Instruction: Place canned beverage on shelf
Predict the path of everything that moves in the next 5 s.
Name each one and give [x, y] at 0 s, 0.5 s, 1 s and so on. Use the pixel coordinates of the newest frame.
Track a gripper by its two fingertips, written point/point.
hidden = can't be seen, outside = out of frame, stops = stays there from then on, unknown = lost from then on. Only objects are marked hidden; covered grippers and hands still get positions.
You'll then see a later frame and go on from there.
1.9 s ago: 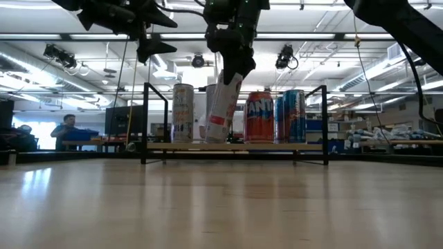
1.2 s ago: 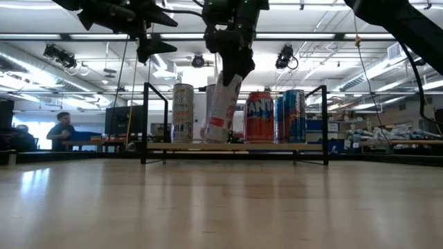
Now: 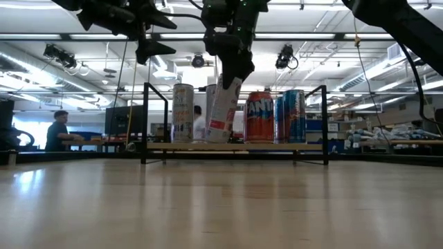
white Celsius Peach Vibe can: [224, 109] [224, 109] [223, 110] [221, 110] [218, 110] stops
robot's right gripper: [226, 87]/[233, 92] [226, 88]/[234, 93] [225, 88]/[234, 94] [224, 83]/[233, 91] [220, 75]/[230, 84] [220, 69]/[231, 83] [208, 53]/[218, 67] [210, 55]/[220, 71] [211, 65]/[221, 78] [211, 64]/[224, 79] [205, 59]/[220, 76]

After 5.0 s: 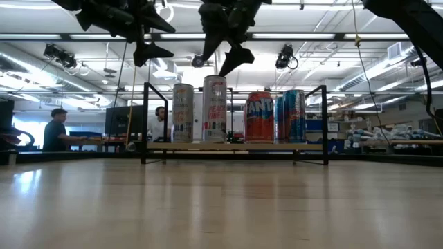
robot's left gripper: [173, 55]/[174, 32] [170, 53]/[169, 31] [164, 42]/[155, 14] [170, 15]/outside outside outside [188, 5]/outside [189, 8]/outside [180, 11]/outside [179, 22]/outside [180, 14]/outside
robot's right gripper: [205, 59]/[220, 76] [215, 38]/[227, 56] [252, 14]/[259, 27] outside outside outside outside outside outside outside outside

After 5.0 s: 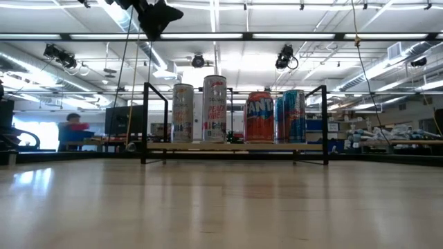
white Celsius Tropical Vibe can: hidden hidden hidden hidden hidden hidden hidden hidden [441, 99] [418, 98] [315, 80]
robot's left gripper: [180, 14]/outside outside outside outside outside outside outside outside outside outside outside
robot's right gripper: outside outside outside outside outside outside outside outside outside [435, 88]/outside [314, 68]/[322, 74]

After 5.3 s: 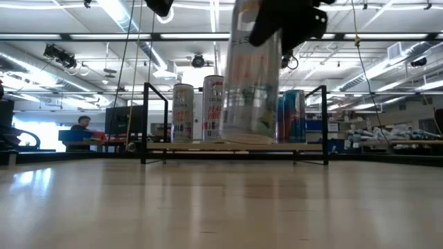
white Celsius Tropical Vibe can: [253, 68] [240, 63] [224, 61] [211, 62] [207, 63] [208, 65] [209, 65] [209, 63] [208, 64] [210, 68] [211, 71]
robot's left gripper: outside outside [193, 35]/outside [217, 30]/outside [226, 32]/outside [226, 40]/[213, 3] [225, 36]/outside [227, 30]/outside [226, 33]/outside [228, 40]/[217, 5] [229, 43]/[221, 9]
robot's right gripper: [258, 50]/[267, 66] [244, 52]/[249, 66] [234, 45]/[236, 59] [222, 47]/[226, 62] [214, 46]/[218, 61] [214, 48]/[218, 63] [215, 49]/[219, 64] [215, 48]/[219, 63] [213, 48]/[218, 63] [216, 54]/[221, 67] [216, 54]/[221, 67]

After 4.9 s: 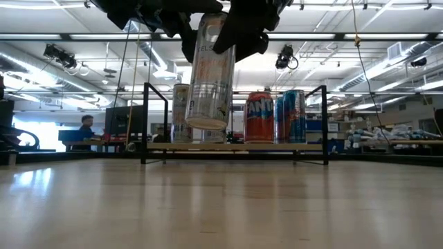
robot's left gripper: [229, 43]/[220, 9] [227, 47]/[219, 15] [225, 52]/[218, 22] [228, 51]/[221, 23] [226, 55]/[217, 31] [227, 55]/[218, 34] [228, 55]/[222, 31] [228, 55]/[222, 30] [226, 51]/[218, 26] [224, 51]/[217, 25] [223, 48]/[216, 24]

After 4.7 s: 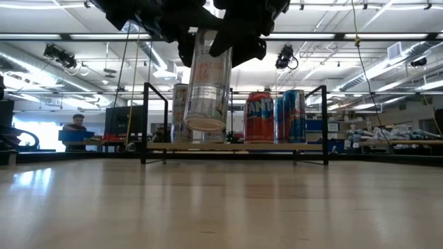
white Celsius Tropical Vibe can: [209, 76] [208, 75] [207, 75] [196, 80] [182, 88] [175, 92] [175, 92] [174, 96] [173, 103] [175, 105] [176, 108]
robot's left gripper: [224, 50]/[217, 25] [222, 49]/[215, 25] [221, 49]/[214, 24] [211, 53]/[206, 34] [194, 59]/[193, 46] [178, 73]/[178, 63] [181, 59]/[182, 48] [178, 76]/[180, 67] [180, 84]/[182, 77] [180, 88]/[184, 81] [181, 88]/[183, 80]
robot's right gripper: [212, 56]/[218, 70] [211, 55]/[218, 71] [219, 39]/[224, 59] [234, 12]/[237, 36] outside/[251, 19] outside/[258, 16] outside/[257, 18] outside/[257, 15] outside/[256, 14] outside/[259, 8] outside/[259, 6]

